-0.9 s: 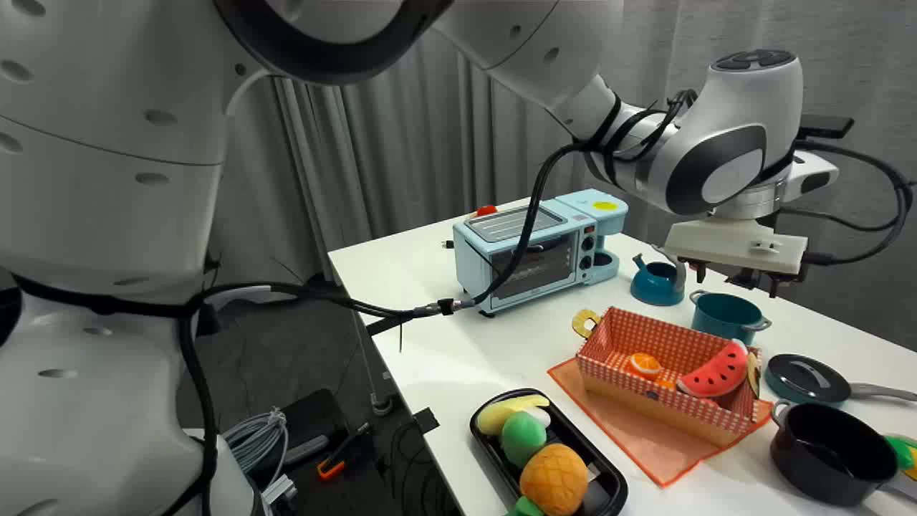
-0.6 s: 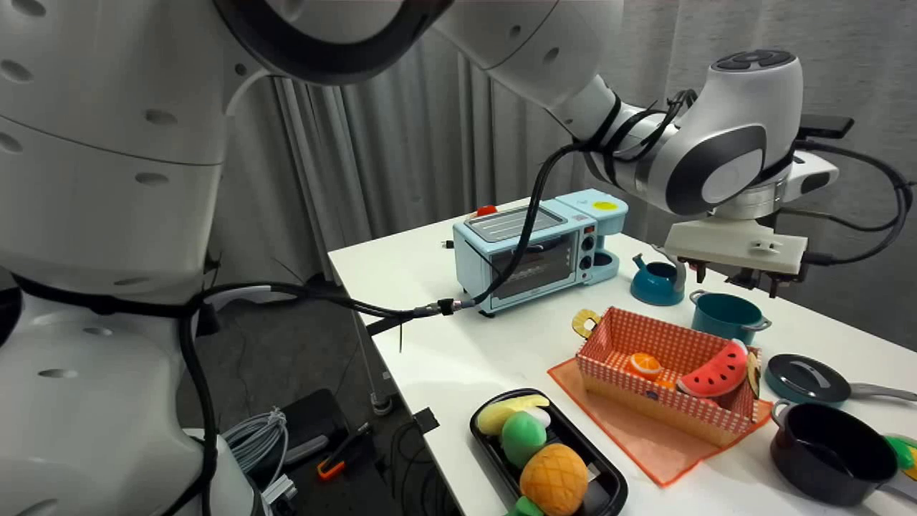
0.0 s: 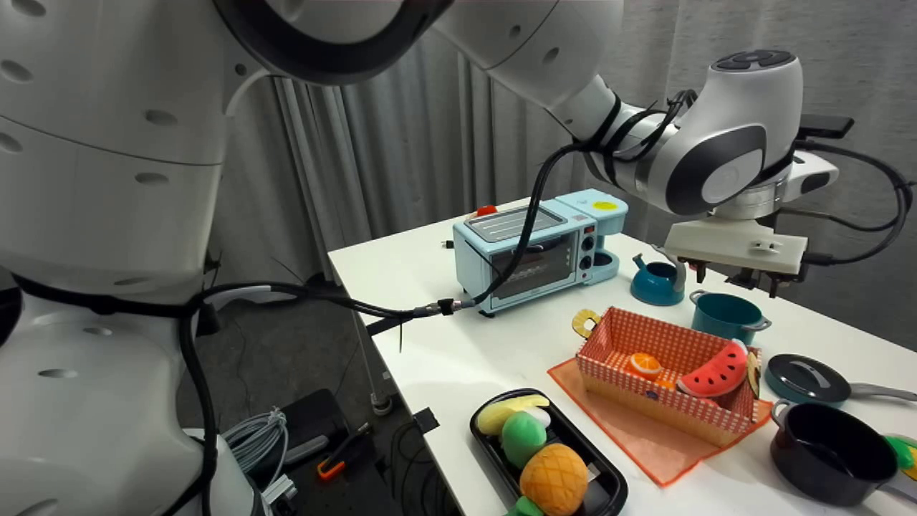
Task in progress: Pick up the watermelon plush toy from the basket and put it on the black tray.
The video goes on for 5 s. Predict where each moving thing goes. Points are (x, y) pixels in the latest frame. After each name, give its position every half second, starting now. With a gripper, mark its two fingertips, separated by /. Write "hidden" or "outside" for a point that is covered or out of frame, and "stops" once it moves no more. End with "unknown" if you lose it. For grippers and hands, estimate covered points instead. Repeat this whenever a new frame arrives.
gripper: (772, 294)/(705, 281) (772, 294)/(705, 281) (772, 294)/(705, 281) (772, 294)/(705, 281) (768, 297)/(702, 285) (726, 319)/(670, 303) (709, 334)/(655, 316) (715, 374)/(660, 353) (722, 395)/(668, 373) (730, 395)/(681, 374) (724, 394)/(702, 384)

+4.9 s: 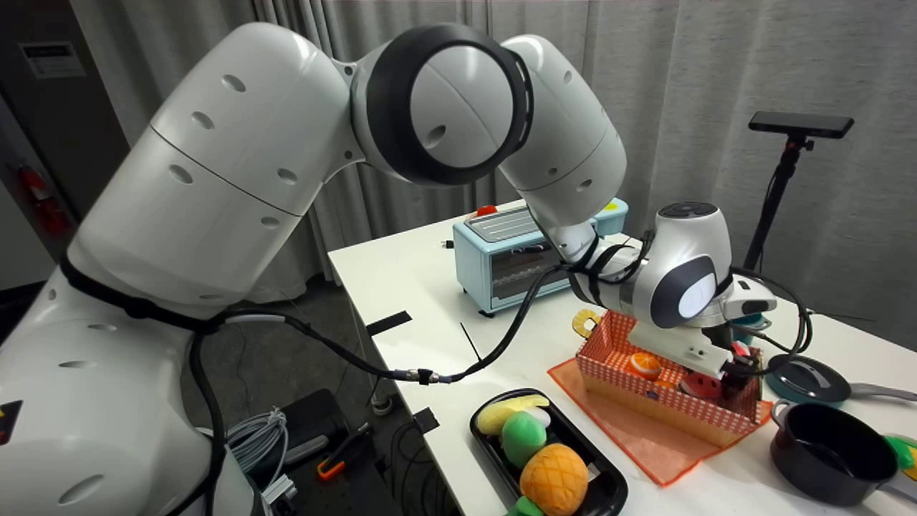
watermelon slice plush toy: (714, 374) (723, 352) (736, 281) (684, 269) (631, 277) (587, 342) (561, 394) (563, 408) (568, 419) (576, 423) (576, 423)
gripper: (726, 396)/(696, 383) (729, 370)/(721, 367) (740, 296)/(733, 294) (698, 256)/(691, 254) (631, 290)/(625, 287) (580, 363)/(574, 359) (555, 414)/(549, 409) (558, 428)/(537, 413) (583, 399)/(536, 371) (597, 365)/(547, 340) (603, 357)/(552, 331)

